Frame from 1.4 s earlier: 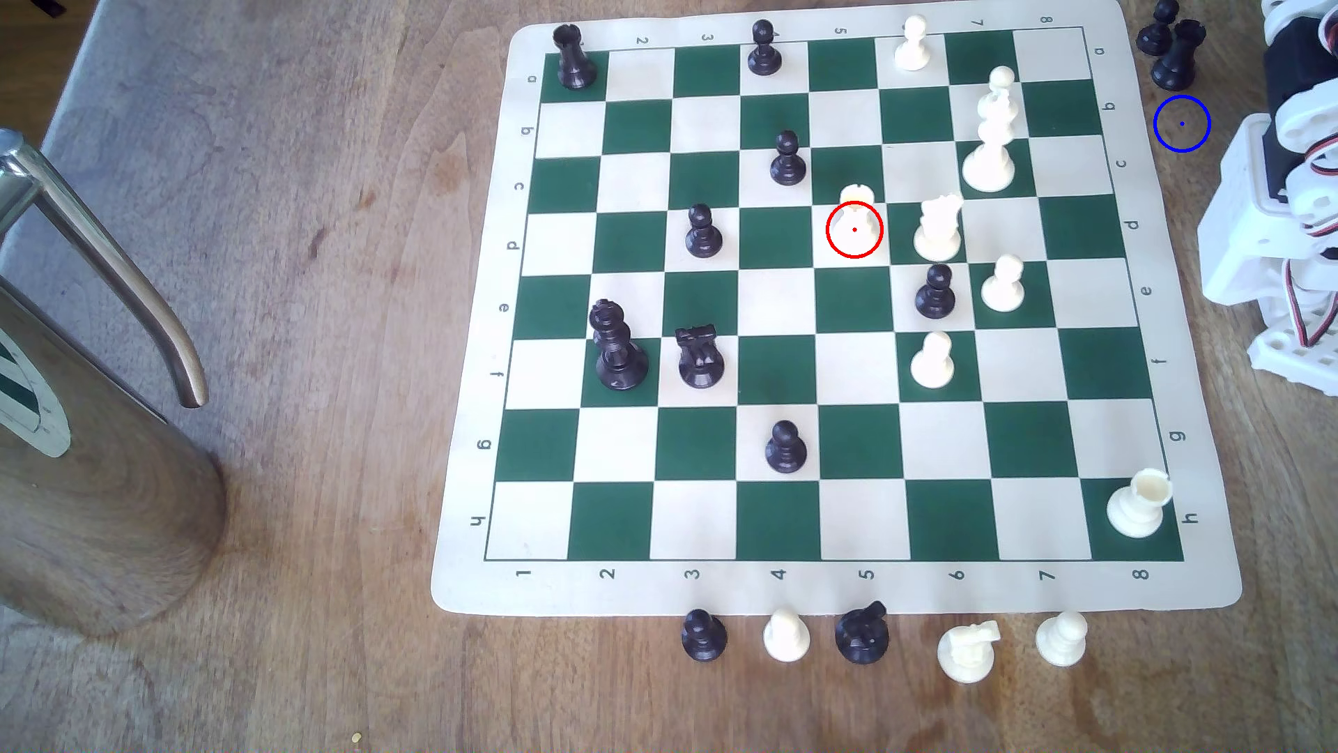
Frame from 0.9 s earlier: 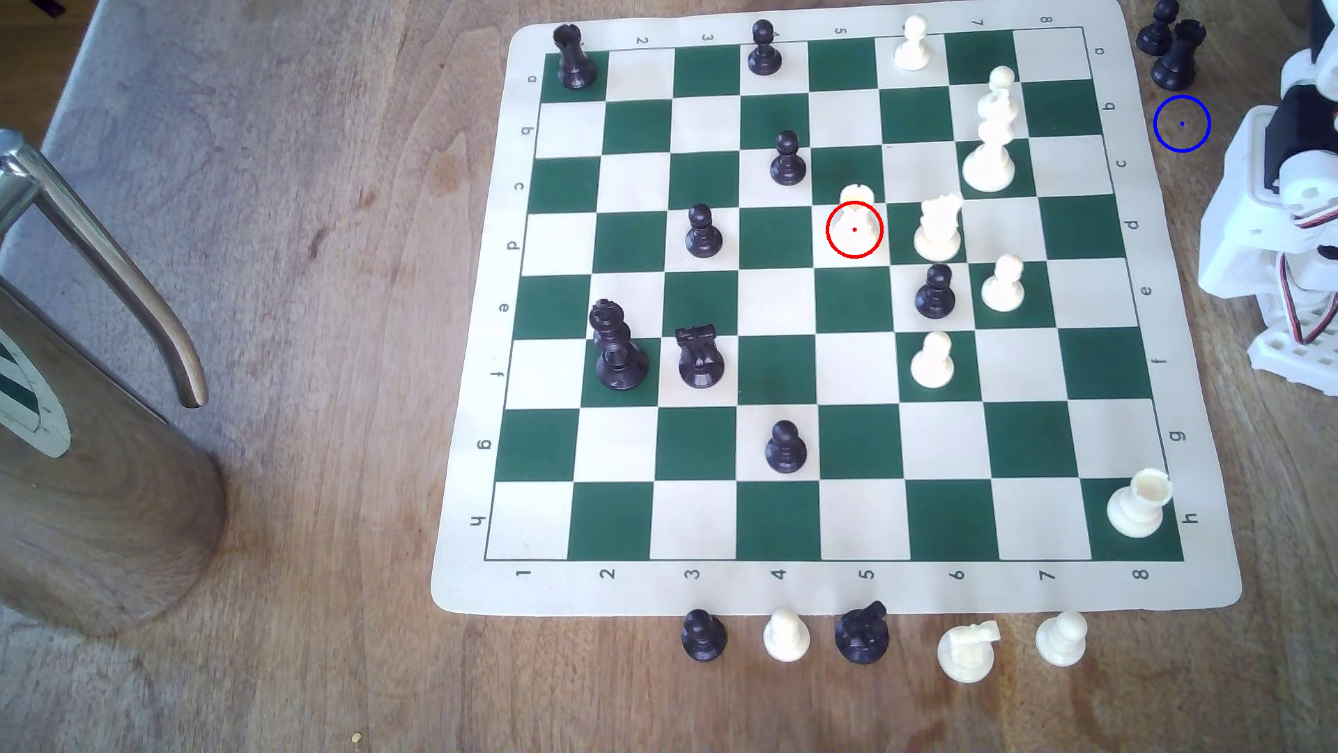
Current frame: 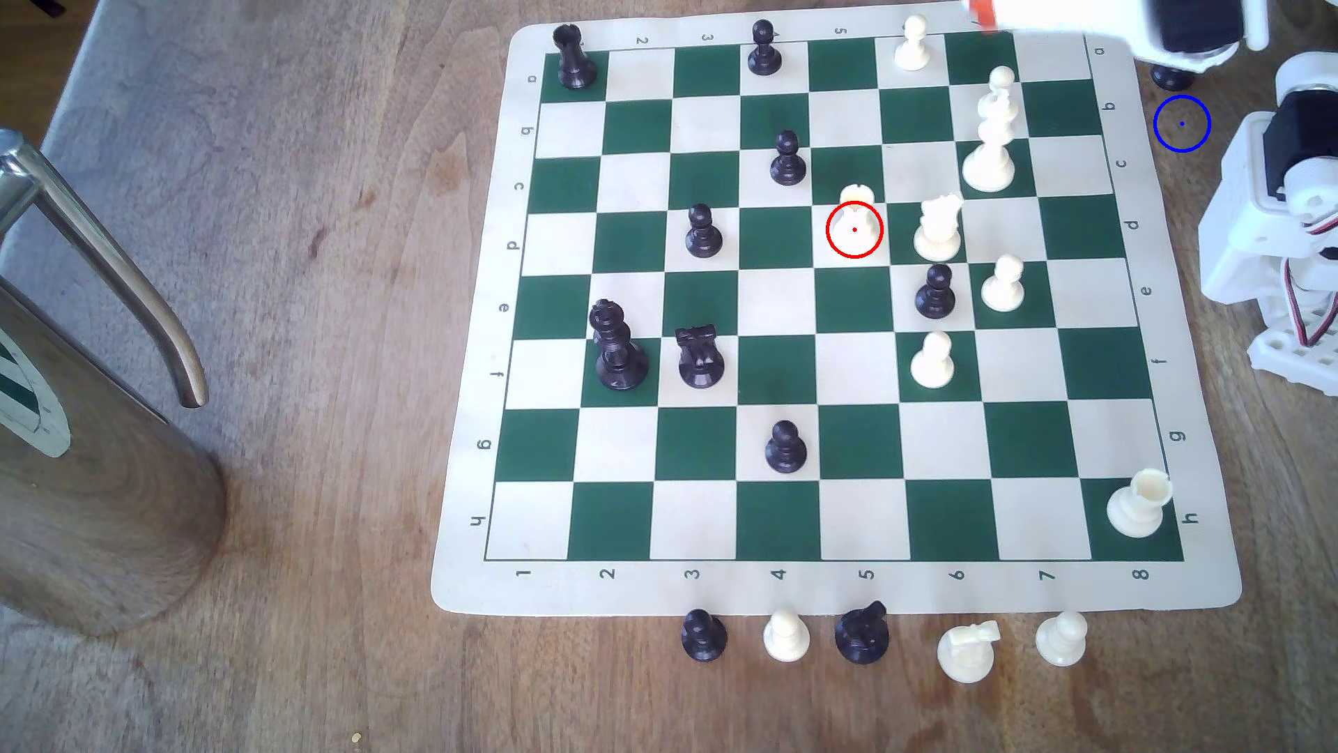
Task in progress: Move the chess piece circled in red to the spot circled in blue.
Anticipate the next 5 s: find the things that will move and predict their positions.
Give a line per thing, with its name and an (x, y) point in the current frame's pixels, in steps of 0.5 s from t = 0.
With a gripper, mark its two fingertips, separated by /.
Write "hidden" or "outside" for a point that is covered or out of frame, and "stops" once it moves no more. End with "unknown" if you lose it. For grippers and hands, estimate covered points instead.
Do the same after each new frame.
gripper: (937, 68)/(937, 67) (897, 150)/(904, 140) (880, 157)/(910, 124) (864, 187)/(893, 153) (849, 207)/(880, 169) (847, 223)/(876, 187) (849, 232)/(872, 201) (848, 233)/(855, 224) (867, 112)/(876, 103) outside outside

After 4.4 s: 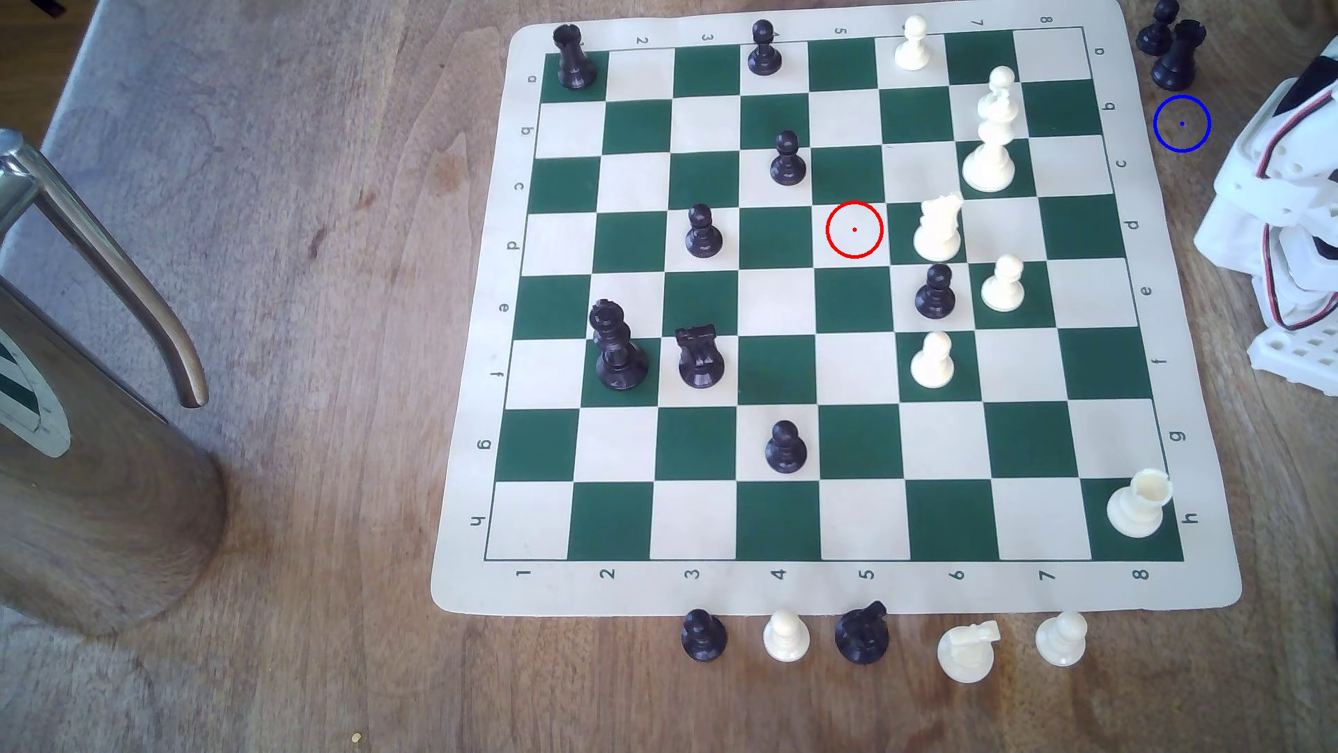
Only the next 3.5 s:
white rook: hidden hidden (1202, 61) (1199, 85) (1190, 95) (1185, 98) (1185, 109) (1187, 111)
gripper: outside outside (1185, 68)/(1199, 67) (1179, 88)/(1192, 87) (1173, 90)/(1187, 89) (1165, 89)/(1179, 88) (1168, 100)/(1185, 98) (1178, 122)/(1231, 113)

